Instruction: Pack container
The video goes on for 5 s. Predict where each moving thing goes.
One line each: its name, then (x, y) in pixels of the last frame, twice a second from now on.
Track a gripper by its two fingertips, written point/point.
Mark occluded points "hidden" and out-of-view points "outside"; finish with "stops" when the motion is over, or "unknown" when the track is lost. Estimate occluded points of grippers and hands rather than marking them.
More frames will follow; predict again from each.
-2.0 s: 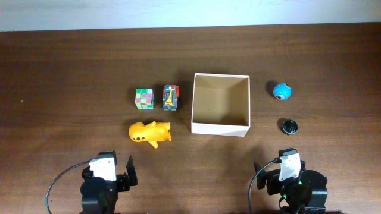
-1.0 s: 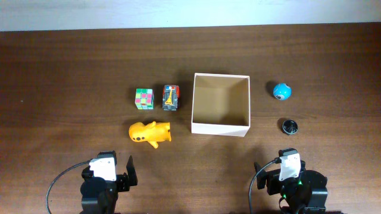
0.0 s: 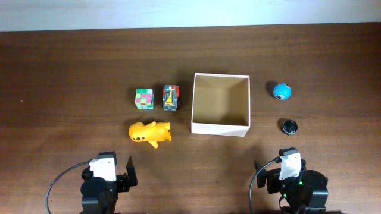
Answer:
robot's left gripper: (100, 162)/(130, 159) (97, 162)/(127, 158) (95, 163)/(125, 158) (101, 137)/(133, 138) (94, 90)/(128, 92) (111, 60)/(140, 61) (124, 80)/(151, 82) (159, 81)/(184, 87) (160, 92)/(180, 95) (162, 97)/(181, 100) (163, 96)/(182, 99)
robot's right gripper: (255, 162)/(283, 155) (256, 152)/(284, 143) (250, 151)/(278, 139) (245, 152)/(269, 138) (262, 123)/(291, 118) (269, 91)/(300, 92) (296, 101)/(324, 118) (295, 103)/(322, 120) (294, 106)/(322, 123) stops

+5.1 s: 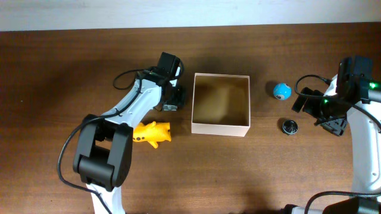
grey and red toy truck: (171, 97) (171, 97) (171, 97) (172, 82) (190, 66) (210, 81) (230, 96) (232, 104) (231, 109) stops
robot's left gripper: (163, 97)/(182, 99) (163, 98)/(181, 100) (165, 97)/(178, 98) (166, 78)/(180, 80) (188, 65)/(203, 69) (219, 87)/(233, 91) (226, 93)/(240, 95) (225, 96)/(245, 99) (220, 84)/(245, 89) (126, 61)/(159, 62) (127, 96)/(153, 97)

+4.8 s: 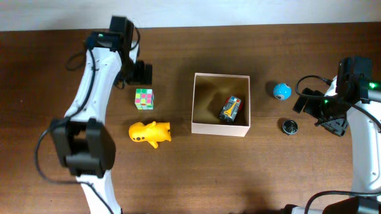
multicoloured puzzle cube: (144, 99) (144, 99) (144, 100) (171, 83) (218, 80) (211, 85) (206, 90) stops
robot's left gripper: (121, 85)/(149, 85) (135, 99)/(154, 101) (138, 102)/(152, 103) (170, 68)/(186, 72) (211, 77)/(228, 82) (204, 87)/(220, 90) (199, 85)/(219, 88) (207, 97)/(208, 97) (214, 115)/(214, 115) (228, 117)/(228, 117) (237, 110)/(237, 110)

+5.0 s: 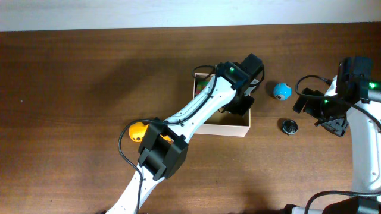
robot's left gripper: (238, 110)/(238, 110) (227, 106)/(240, 115) (217, 75)/(230, 82) (220, 95)/(220, 95) (216, 99)/(216, 99) (215, 95)/(215, 95) (219, 103)/(219, 103) (228, 105)/(228, 105) (227, 106)/(227, 106) (237, 112)/(237, 112) (239, 111)/(239, 111)

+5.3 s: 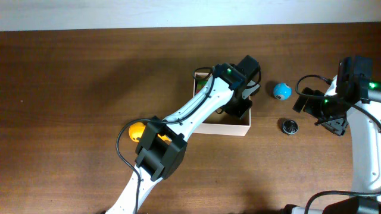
robot's left gripper: (237, 113)/(237, 113) (239, 105)/(239, 105) (222, 96)/(238, 109) (188, 59)/(189, 60) (132, 74)/(137, 75) (108, 74)/(115, 74) (122, 91)/(133, 92) (127, 85)/(150, 86) (149, 119)/(166, 118) (152, 129)/(169, 128) (148, 140)/(170, 137)

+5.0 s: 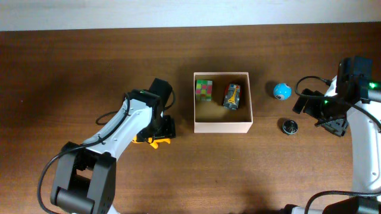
yellow animal toy: (150, 134) (150, 133) (170, 93) hidden (219, 102) (218, 106) (217, 110) stops
robot's left gripper: (148, 140)/(170, 137) (159, 141)/(160, 141) (171, 100)/(172, 100) (218, 96)/(219, 96) (225, 106)/(226, 106) (219, 113)/(247, 109) (203, 92)/(229, 89) (116, 85)/(139, 74) (97, 90)/(123, 81) stops
robot's right gripper: (295, 110)/(323, 126) (295, 110)/(323, 127) (295, 110)/(323, 127) (295, 110)/(323, 127) (295, 110)/(323, 127) (295, 110)/(323, 127) (295, 109)/(323, 125) (291, 92)/(319, 103) (275, 95)/(300, 102) (271, 88)/(293, 92) (274, 91)/(290, 95)

